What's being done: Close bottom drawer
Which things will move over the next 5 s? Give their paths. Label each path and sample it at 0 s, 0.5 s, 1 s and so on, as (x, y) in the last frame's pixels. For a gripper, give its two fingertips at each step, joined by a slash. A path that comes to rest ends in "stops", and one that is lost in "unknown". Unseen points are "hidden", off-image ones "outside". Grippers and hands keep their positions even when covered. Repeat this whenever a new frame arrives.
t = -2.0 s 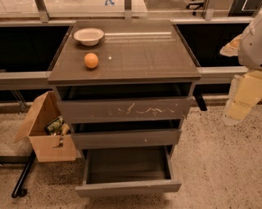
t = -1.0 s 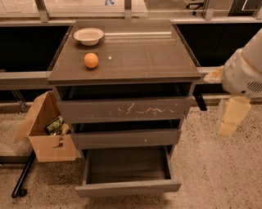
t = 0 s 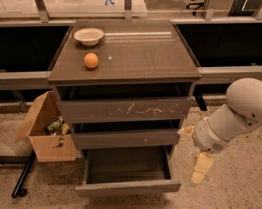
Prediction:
robot gripper with yellow fingers: (178, 132)/(194, 185) (176, 136)/(192, 188) (172, 142)/(190, 193) (169, 146)/(187, 196) (166, 155)/(185, 202) (162, 166)/(180, 207) (160, 169)/(179, 207) (161, 174)/(179, 207) (159, 185)/(171, 207) (157, 195)/(161, 207) (155, 199)/(156, 202)

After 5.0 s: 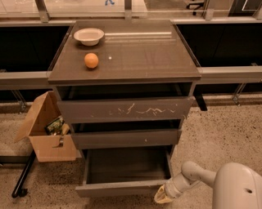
gray bottom drawer: (128, 171) (128, 170) (128, 170) (128, 169) (128, 169) (128, 163) (128, 162) (128, 161) (128, 158) stops
robot gripper with yellow fingers: (155, 199)/(156, 202) (153, 196)/(155, 199) (153, 196)/(154, 198) (153, 194)/(154, 200) (151, 189)/(155, 205) (152, 182)/(161, 207) (151, 179)/(159, 206) (150, 177)/(152, 190) (150, 175)/(151, 177) (149, 172)/(151, 178) (149, 170)/(151, 179)

